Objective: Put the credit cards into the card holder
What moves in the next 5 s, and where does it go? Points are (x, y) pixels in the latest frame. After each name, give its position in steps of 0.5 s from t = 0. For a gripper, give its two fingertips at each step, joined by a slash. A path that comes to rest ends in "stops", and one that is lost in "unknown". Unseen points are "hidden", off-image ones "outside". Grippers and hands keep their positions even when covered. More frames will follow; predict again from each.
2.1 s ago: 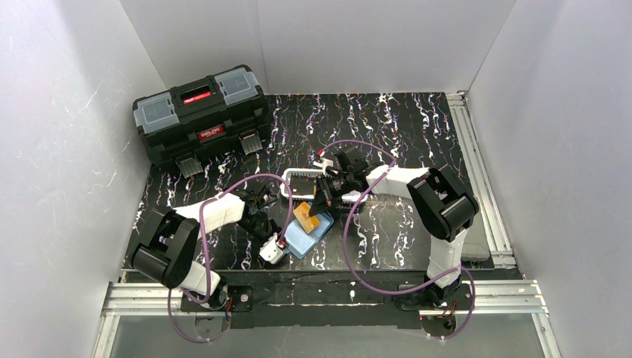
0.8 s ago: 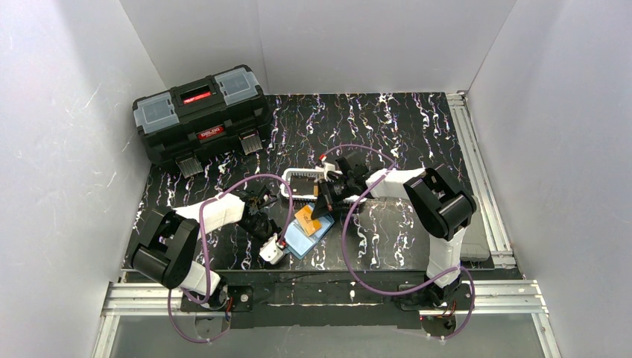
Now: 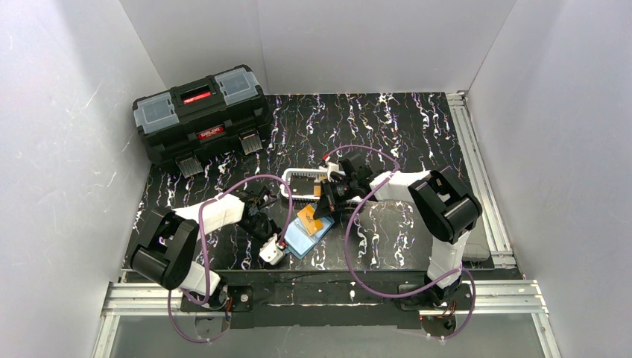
orange credit card: (311, 220) (311, 223) (310, 228) (309, 231) (307, 232) (304, 235) stops
right gripper: (314, 218)/(318, 216) (314, 221)/(318, 218) (313, 225)/(317, 223) (313, 228)/(317, 226) (310, 229)/(314, 227) (307, 233)/(311, 230) (304, 237)/(309, 234) stops

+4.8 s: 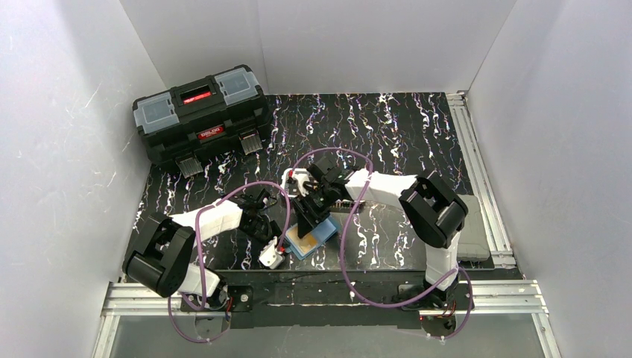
left gripper: (284, 250)/(288, 244) (284, 250)/(288, 244) (284, 250)/(288, 244) (284, 251)/(288, 244) (282, 243)/(287, 234) (285, 202)/(291, 195) (287, 174)/(294, 168) (286, 181)/(292, 175) (285, 188)/(290, 183) stops
right gripper: (299, 237)/(311, 229) (300, 242)/(312, 232) (301, 245)/(313, 235) (304, 235)/(317, 225) (315, 204)/(329, 195) (327, 191)/(342, 187) (335, 183)/(352, 182) (334, 185)/(351, 184) stops

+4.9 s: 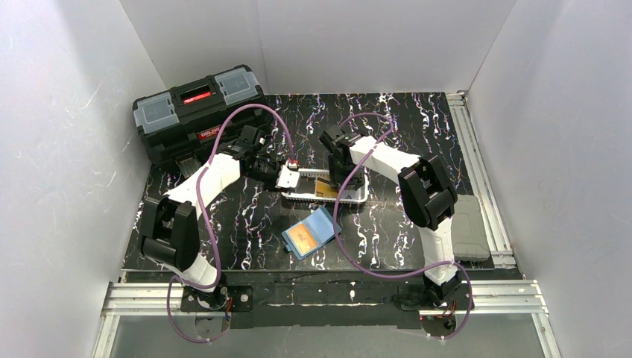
silver card with black stripe: (348, 189) (348, 189) (348, 189) (341, 188) (332, 186) (335, 187) (336, 188) (341, 189) (343, 189) stops
right gripper: (333, 187)/(350, 187) (331, 188)/(349, 187) (331, 188)/(349, 187) (332, 187)/(349, 186) (333, 186)/(350, 185) (327, 187)/(347, 186) (318, 189)/(339, 188) (310, 196)/(326, 190) (316, 196)/(328, 192) (320, 196)/(330, 193) (321, 195)/(331, 192)

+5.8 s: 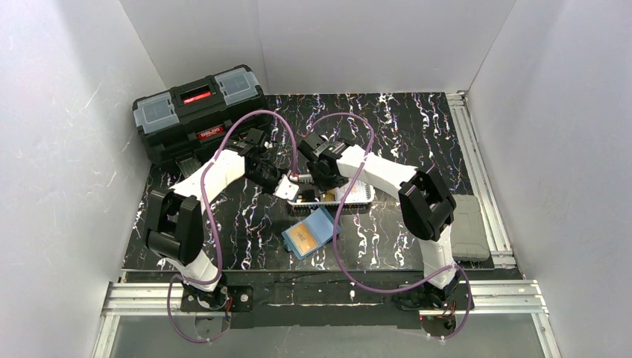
right gripper: (323, 193)/(333, 190) (320, 193)/(331, 189) (321, 196)/(332, 192) (323, 198)/(332, 194) (326, 199)/(334, 196) (329, 198)/(336, 196) (330, 197)/(337, 194) (329, 198)/(336, 195) (330, 200)/(336, 197) (332, 197)/(339, 194) (336, 195)/(343, 192)

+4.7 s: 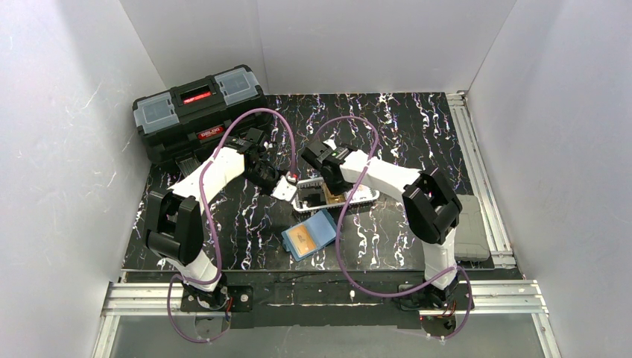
silver card with black stripe: (357, 192) (358, 192) (359, 191) (339, 186) (318, 182) (307, 181) (305, 181) (304, 190) (300, 218) (291, 222) (286, 223)
left gripper: (290, 197)/(295, 192) (290, 197)/(295, 192) (290, 197)/(295, 192) (292, 191)/(301, 172) (296, 185)/(306, 156) (300, 182)/(306, 161) (300, 179)/(302, 176) (298, 184)/(300, 181) (289, 199)/(292, 195) (281, 217)/(284, 212) (278, 225)/(280, 221)
right gripper: (333, 195)/(340, 192) (338, 195)/(344, 192) (351, 188)/(357, 185) (339, 188)/(343, 184) (325, 187)/(327, 183) (314, 184)/(317, 180) (310, 183)/(313, 179) (315, 178)/(322, 174) (329, 160)/(343, 163) (325, 174)/(341, 174) (322, 183)/(339, 181)

